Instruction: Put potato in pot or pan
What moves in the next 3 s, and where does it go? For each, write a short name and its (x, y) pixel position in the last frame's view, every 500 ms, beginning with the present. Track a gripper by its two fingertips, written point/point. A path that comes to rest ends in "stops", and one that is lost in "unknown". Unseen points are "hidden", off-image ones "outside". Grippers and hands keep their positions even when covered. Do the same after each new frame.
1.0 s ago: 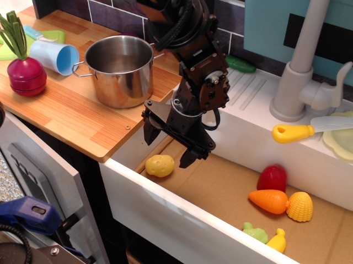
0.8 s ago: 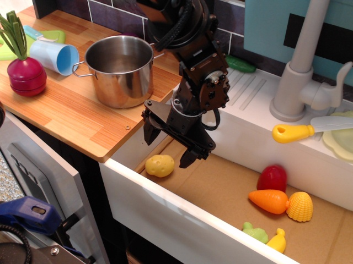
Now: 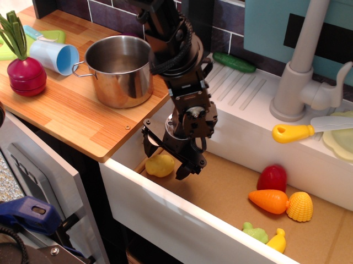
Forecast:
yellow toy potato: (160, 166) (162, 166) (168, 169) (172, 149) (167, 95) (140, 77) (113, 59)
black robot gripper: (148, 157)/(178, 179) (150, 162)/(178, 183) (157, 168)/(179, 182) (158, 148)/(182, 163) (148, 94)/(176, 113) (123, 51)/(150, 75) (98, 9)/(124, 37)

